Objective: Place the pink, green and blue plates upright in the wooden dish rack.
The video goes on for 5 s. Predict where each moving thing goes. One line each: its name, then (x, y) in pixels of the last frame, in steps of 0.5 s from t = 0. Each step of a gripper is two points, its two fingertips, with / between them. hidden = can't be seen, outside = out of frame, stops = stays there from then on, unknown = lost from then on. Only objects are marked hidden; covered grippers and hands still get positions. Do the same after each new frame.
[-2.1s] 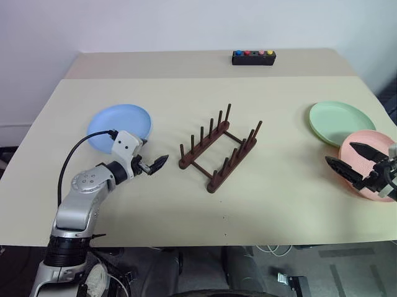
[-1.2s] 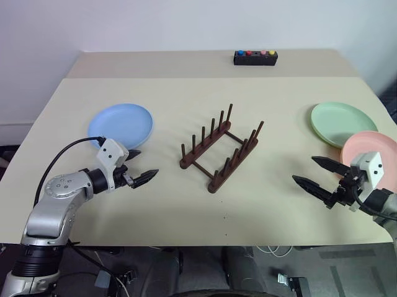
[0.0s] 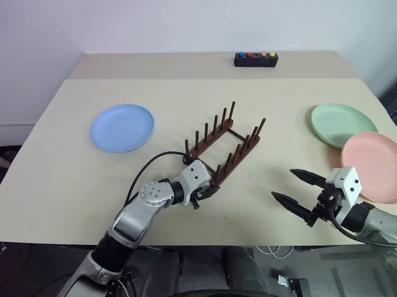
wooden dish rack: (224, 147) (246, 147) (259, 148) (270, 151) (270, 151) (270, 151) (270, 151) (270, 151) (267, 149) (264, 142) (258, 131)
left gripper: (213, 178)/(220, 187) (217, 172)/(222, 180) (225, 167)/(228, 177) (232, 166)/(235, 177) (231, 162)/(234, 179) (224, 165)/(226, 181) (223, 180)/(224, 183) (238, 184)/(239, 187) (237, 178)/(238, 180) (236, 168)/(237, 171) (229, 157)/(230, 158)
right gripper: (271, 192)/(290, 170) (270, 193)/(289, 171) (270, 196)/(290, 174) (273, 199)/(293, 178) (274, 198)/(294, 176) (285, 197)/(298, 183) (303, 192)/(306, 189) (305, 184)/(306, 181) (304, 173)/(306, 171) (298, 164)/(300, 161) (292, 153)/(295, 151)

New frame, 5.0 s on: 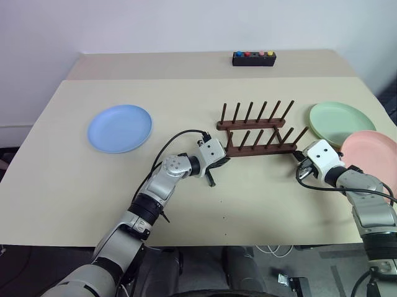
pink plate: (376, 166) (376, 166) (376, 166) (373, 157) (360, 112) (347, 66) (323, 49) (311, 62) (306, 73) (307, 82) (307, 93)
left gripper: (229, 157)/(230, 158) (228, 155)/(229, 157) (231, 165)/(232, 167) (234, 175)/(235, 177) (234, 174)/(235, 177) (234, 174)/(235, 176) (231, 171)/(231, 174) (225, 170)/(226, 173) stops
right gripper: (292, 153)/(295, 151) (290, 156)/(293, 154) (311, 166)/(319, 163) (330, 167)/(343, 164) (324, 134)/(336, 130) (318, 101)/(328, 95) (311, 80)/(323, 75) (313, 77)/(324, 74) (314, 81)/(325, 79) (316, 86)/(327, 84) (322, 88)/(330, 85)

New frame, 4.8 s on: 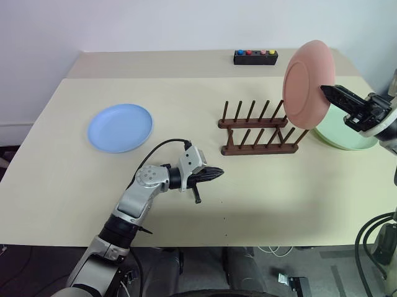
pink plate: (309, 85) (305, 105) (304, 109) stops
green plate: (344, 126) (344, 126) (344, 125) (342, 124) (352, 119) (378, 90) (382, 21) (296, 26) (274, 60) (272, 80) (272, 87)
left gripper: (223, 170)/(224, 172) (224, 170)/(224, 173) (224, 171)/(225, 173) (224, 172)/(225, 174) (223, 172)/(224, 174) (224, 171)/(225, 173) (220, 167)/(221, 169) (206, 164)/(207, 166) (203, 164)/(204, 166) stops
right gripper: (320, 87)/(331, 85) (324, 89)/(329, 85) (325, 108)/(335, 100) (326, 140)/(345, 125) (333, 148)/(343, 138) (350, 122)/(357, 116) (348, 55)/(358, 49) (285, 57)/(300, 50) (275, 81)/(288, 76) (276, 92)/(286, 89) (276, 96)/(287, 93)

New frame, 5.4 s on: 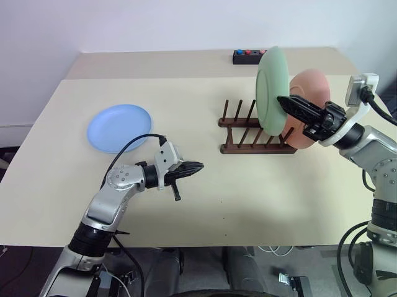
green plate: (272, 91) (273, 104) (273, 108) stops
blue plate: (120, 128) (120, 128) (120, 128) (120, 128) (120, 128) (120, 128) (120, 127) (134, 116) (166, 68) (206, 52) (222, 53)
left gripper: (203, 164)/(204, 166) (204, 164)/(205, 166) (205, 165)/(206, 167) (204, 165)/(205, 167) (160, 131)/(174, 141) (104, 115)/(125, 124) (83, 122)/(96, 125) (103, 107)/(106, 110) (128, 59)/(130, 63) (164, 39)/(165, 43) (177, 35)/(185, 36)
right gripper: (277, 98)/(287, 95) (274, 103)/(289, 93) (272, 110)/(288, 94) (274, 106)/(296, 79) (253, 125)/(268, 85) (223, 152)/(230, 109) (209, 161)/(215, 123) (210, 159)/(216, 121) (213, 124)/(224, 84) (212, 113)/(219, 83) (213, 108)/(214, 93)

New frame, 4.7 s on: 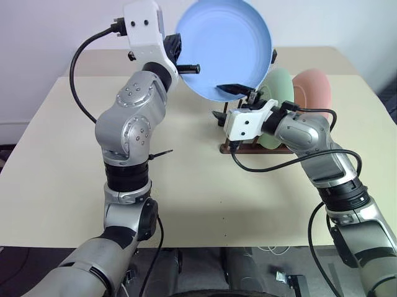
blue plate: (223, 49) (221, 56) (225, 53) (211, 24) (230, 55) (234, 65) (239, 76) (241, 90) (241, 109) stops
left gripper: (179, 33)/(181, 38) (176, 37)/(188, 34) (97, 1)/(130, 0) (142, 103)/(167, 118) (177, 138)/(194, 160) (179, 140)/(196, 162) (182, 141)/(198, 164) stops
right gripper: (212, 111)/(216, 86) (215, 105)/(213, 98) (219, 104)/(217, 97) (202, 74)/(212, 67) (223, 75)/(239, 71) (229, 77)/(243, 75) (235, 80)/(248, 79) (235, 85)/(251, 85) (230, 91)/(253, 91) (233, 93)/(254, 87) (251, 88)/(277, 68)

